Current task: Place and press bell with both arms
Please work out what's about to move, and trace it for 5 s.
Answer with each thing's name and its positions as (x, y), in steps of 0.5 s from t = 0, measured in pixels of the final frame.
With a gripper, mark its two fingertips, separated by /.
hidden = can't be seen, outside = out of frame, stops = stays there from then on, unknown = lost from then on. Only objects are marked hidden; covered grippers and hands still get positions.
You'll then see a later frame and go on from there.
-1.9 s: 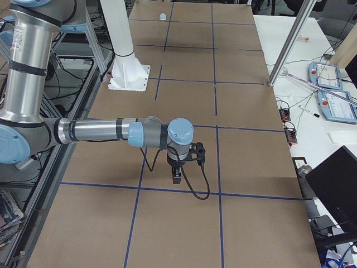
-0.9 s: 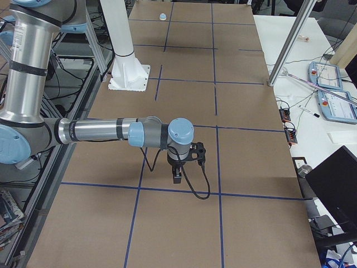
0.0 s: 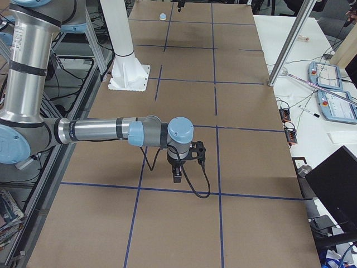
small light-blue bell: (163, 17) (163, 17) (163, 17) (163, 17) (163, 17) (163, 17) (163, 17) (164, 17) (169, 18) (183, 19) (197, 20)
robot's left gripper: (183, 11)/(180, 15) (172, 12)/(169, 16) (168, 14)/(165, 17) (167, 15)/(163, 19) (165, 17)/(162, 20) (163, 18)/(160, 21) (163, 19)/(160, 22) (164, 20)/(161, 23) (172, 18)/(170, 21) (186, 16)/(184, 19) (196, 25)/(196, 27)

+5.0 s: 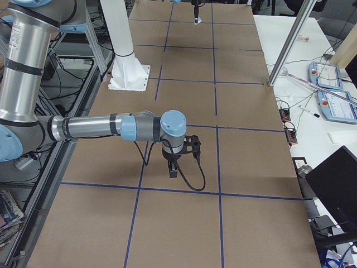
small light-blue bell: (197, 20) (202, 41) (208, 62) (213, 71) (216, 77) (215, 80) stops
robot's left gripper: (196, 25)/(196, 27) (199, 44)/(200, 47) (205, 61)/(208, 66) (212, 74)/(216, 79) (212, 76)/(216, 81) (210, 75)/(215, 83) (213, 72)/(218, 79) (211, 55)/(212, 62) (206, 33)/(206, 39) (202, 11)/(200, 16) outside
robot's right gripper: (171, 156)/(172, 175) (171, 156)/(172, 175) (171, 157)/(172, 175) (170, 157)/(172, 176) (170, 158)/(172, 176) (170, 158)/(172, 176) (172, 157)/(174, 175) (177, 151)/(179, 170) (188, 135)/(194, 152) (198, 114)/(204, 128) (201, 90)/(206, 102)

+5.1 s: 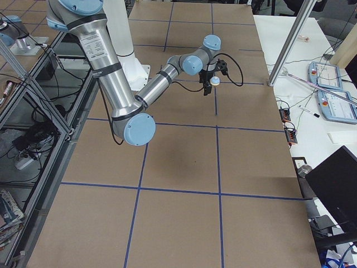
robot's right gripper: (201, 85)/(205, 97) (207, 74)/(208, 82) (214, 74)/(214, 74) (217, 76)/(217, 76) (215, 79)/(215, 79) (218, 71)/(218, 71) (222, 71)/(222, 75) (224, 92)/(227, 103) (211, 120)/(217, 133) (194, 154)/(198, 171) (181, 162)/(182, 181)

